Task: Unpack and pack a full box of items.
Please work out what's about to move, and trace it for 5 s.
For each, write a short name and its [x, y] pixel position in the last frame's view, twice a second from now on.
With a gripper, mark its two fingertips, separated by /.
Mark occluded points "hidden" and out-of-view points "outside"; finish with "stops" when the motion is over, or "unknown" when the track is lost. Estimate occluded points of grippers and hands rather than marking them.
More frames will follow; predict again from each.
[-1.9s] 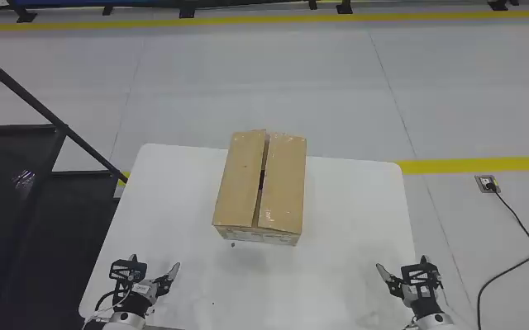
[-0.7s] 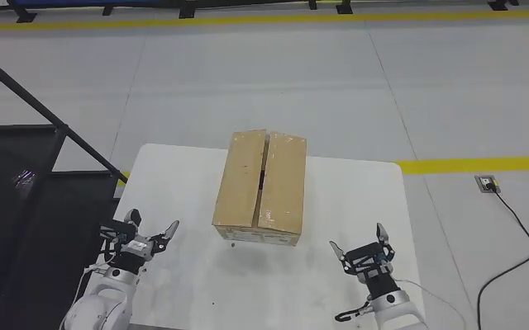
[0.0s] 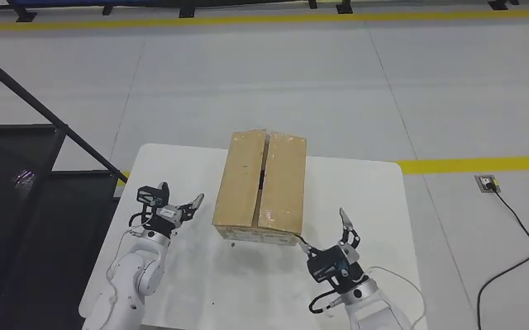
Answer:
cardboard box: [260, 189] [260, 189] [272, 190] [278, 192] [281, 193] [284, 193] stops
robot's left gripper: [162, 184]/[205, 196] [180, 189]/[222, 206] [203, 196]/[241, 221] [217, 207]/[252, 238] [226, 211]/[258, 246] [251, 217]/[278, 259] [196, 200]/[233, 229] [177, 198]/[217, 222] [177, 198]/[217, 222] [177, 198]/[217, 222] [167, 196]/[209, 217]
robot's right gripper: [292, 238]/[344, 208] [279, 250]/[326, 214] [274, 255]/[317, 215] [274, 254]/[317, 215] [277, 252]/[321, 214] [285, 250]/[334, 214] [286, 248]/[331, 217] [282, 255]/[316, 224] [294, 237]/[319, 225] [278, 233]/[299, 220] [283, 238]/[284, 238]

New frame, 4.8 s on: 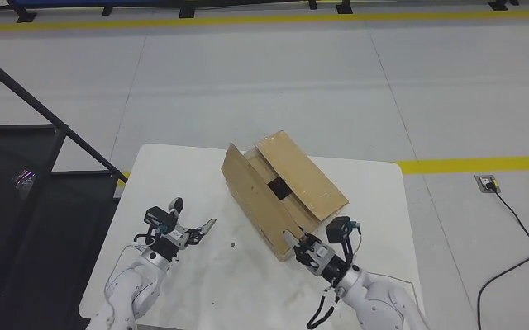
cardboard box: [284, 193] [283, 201] [282, 208] [282, 211] [283, 212] [287, 218] [294, 224] [301, 227] stops
robot's left gripper: [177, 197]/[217, 221] [150, 195]/[195, 211] [150, 188]/[195, 204] [168, 166]/[207, 191] [187, 161]/[223, 189] [197, 172]/[230, 204] [206, 191]/[239, 226] [217, 202]/[250, 238] [199, 196]/[236, 225] [219, 184]/[253, 214] [213, 179]/[250, 206]
robot's right gripper: [282, 231]/[284, 230] [286, 248]/[286, 248] [298, 265]/[316, 241] [328, 283]/[349, 245] [332, 287]/[354, 251] [326, 281]/[349, 244] [321, 275]/[343, 238] [317, 269]/[338, 232] [318, 266]/[338, 231] [325, 272]/[346, 237] [326, 276]/[347, 241]

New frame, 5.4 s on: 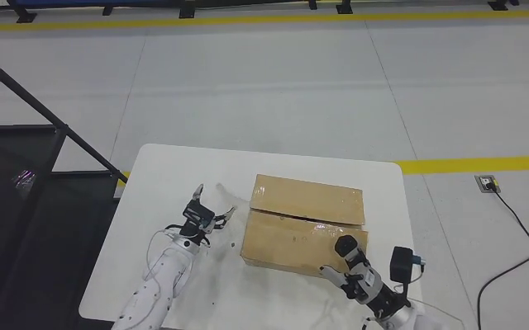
robot's left gripper: [198, 183]/[238, 208] [187, 193]/[228, 219] [195, 198]/[231, 229] [200, 187]/[238, 215] [190, 186]/[231, 211] [173, 190]/[216, 213] [166, 194]/[210, 215] [163, 193]/[209, 221] [164, 193]/[209, 222] [171, 195]/[212, 225] [172, 194]/[214, 223]
robot's right gripper: [321, 271]/[341, 237] [317, 266]/[337, 233] [315, 264]/[335, 231] [315, 265]/[336, 233] [316, 264]/[336, 232] [315, 263]/[335, 232] [313, 263]/[332, 232] [314, 265]/[335, 234] [341, 259]/[362, 226] [363, 255]/[376, 228] [369, 265]/[362, 231]

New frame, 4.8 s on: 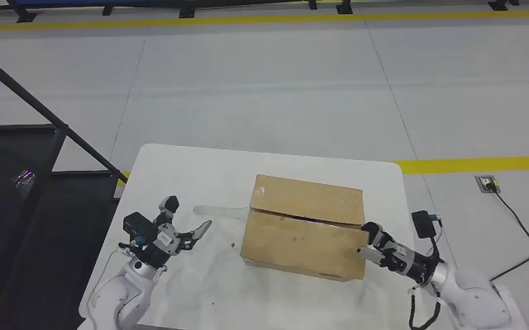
cardboard box: [304, 228] [304, 228] [303, 235] [303, 239] [303, 239] [303, 239] [303, 239] [303, 239] [303, 239] [303, 232] [303, 233]
robot's left gripper: [170, 195]/[212, 224] [184, 195]/[224, 230] [216, 217]/[243, 266] [224, 232]/[245, 282] [224, 232]/[244, 282] [231, 239]/[249, 293] [235, 243]/[253, 297] stops
robot's right gripper: [359, 252]/[363, 227] [365, 299]/[355, 249] outside/[343, 287] outside/[345, 274] [363, 311]/[350, 259] [365, 275]/[340, 249] [350, 254]/[330, 249] [348, 215]/[338, 230] [355, 184]/[347, 198] [345, 148]/[342, 166] [338, 143]/[341, 164]

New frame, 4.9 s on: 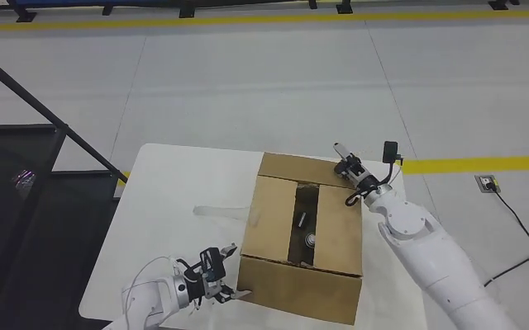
robot's left gripper: [233, 244]/[251, 296] [219, 231]/[242, 283] [203, 226]/[232, 276] [186, 218]/[221, 262] [182, 214]/[220, 256] [184, 214]/[224, 255] [186, 216]/[226, 258] [192, 215]/[231, 258] [202, 218]/[239, 265] [213, 218]/[250, 265] [189, 207]/[232, 243]
robot's right gripper: [336, 143]/[340, 164] [336, 158]/[326, 170] [342, 179]/[321, 186] [321, 191]/[311, 197] [306, 197]/[304, 205] [282, 199]/[293, 213] [290, 194]/[299, 206] [279, 206]/[291, 219] [284, 195]/[283, 208] [251, 198]/[253, 201] [217, 208]/[229, 208]

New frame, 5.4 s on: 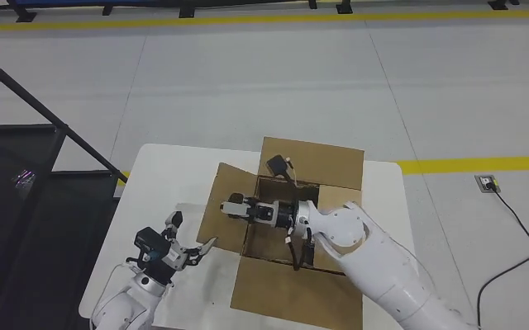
robot's left gripper: [175, 211]/[218, 240] [170, 215]/[211, 241] [158, 210]/[202, 236] [176, 195]/[226, 244] [233, 199]/[270, 258] [237, 196]/[275, 256] [287, 195]/[311, 242] [293, 204]/[315, 240] [296, 204]/[318, 240] [305, 220]/[331, 237] [316, 225]/[337, 235]
robot's right gripper: [224, 207]/[229, 203] [258, 242]/[256, 205] [276, 234]/[275, 208] [327, 251]/[327, 197] [369, 266]/[364, 205] [373, 274]/[367, 204] [426, 291]/[416, 209] [423, 290]/[414, 209] [419, 287]/[411, 207] [400, 256]/[396, 192] [404, 246]/[401, 188]

